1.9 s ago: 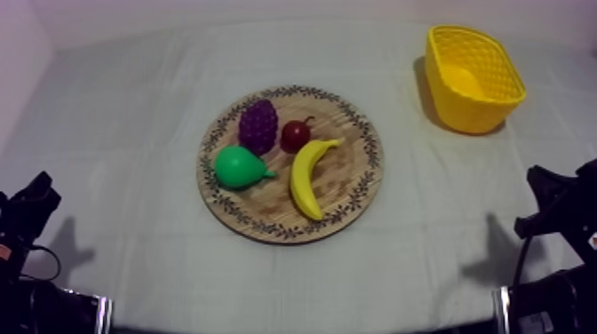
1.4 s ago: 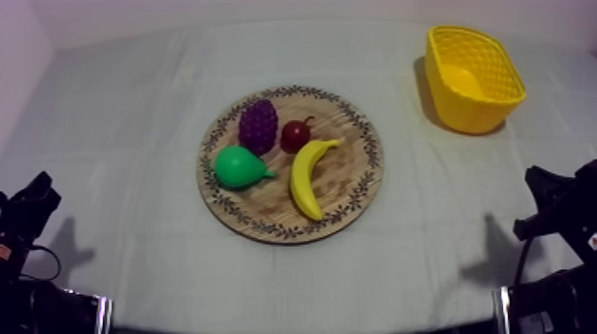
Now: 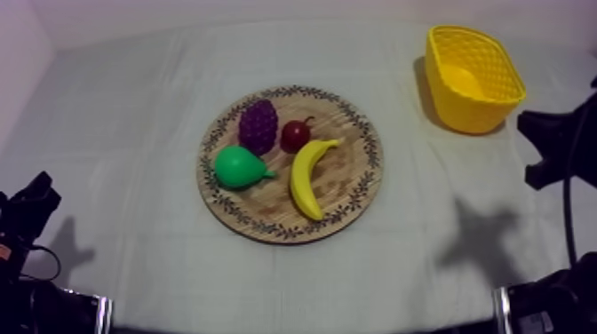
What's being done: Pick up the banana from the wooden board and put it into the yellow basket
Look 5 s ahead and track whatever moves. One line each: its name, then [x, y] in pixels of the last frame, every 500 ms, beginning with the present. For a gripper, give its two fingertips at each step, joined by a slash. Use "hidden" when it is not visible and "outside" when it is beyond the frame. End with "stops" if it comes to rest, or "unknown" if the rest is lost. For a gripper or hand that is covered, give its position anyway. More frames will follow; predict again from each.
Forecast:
yellow banana: [307, 176] [307, 176] [307, 176] [307, 176] [307, 176] [307, 176] [307, 176] [307, 176] [307, 176] [313, 175] [323, 170]
robot's right gripper: [519, 119]/[519, 118] [481, 69]/[482, 68] [425, 69]/[426, 68] [378, 94]/[382, 92] [340, 103]/[375, 92] [307, 126]/[383, 106] [291, 152]/[357, 137] [272, 170]/[330, 153] [278, 168]/[328, 155] [290, 182]/[328, 170] [303, 176]/[325, 169]

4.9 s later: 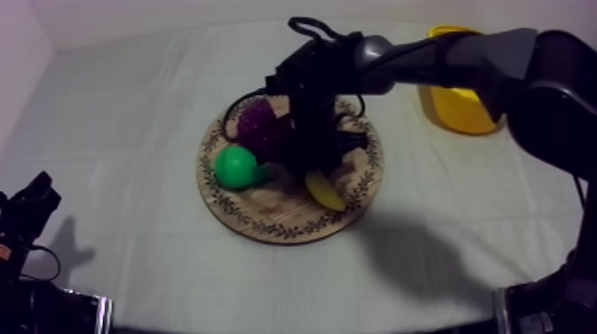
yellow banana: [317, 174] [353, 122] [404, 54] [463, 37] [493, 49] [484, 64] [475, 79] hidden hidden hidden hidden
red cherry: hidden hidden [309, 144] [301, 134] [298, 134] [302, 135] [305, 136] [301, 138] [306, 142] stops
robot's right gripper: [299, 178]/[322, 171] [323, 132]/[347, 127] [379, 48]/[403, 46] [445, 18]/[466, 20] [483, 46]/[503, 50] [457, 53]/[492, 57] [490, 48]/[518, 54] [531, 75]/[535, 76] [515, 155]/[516, 155] [526, 172]/[527, 171] [529, 172]/[530, 172]

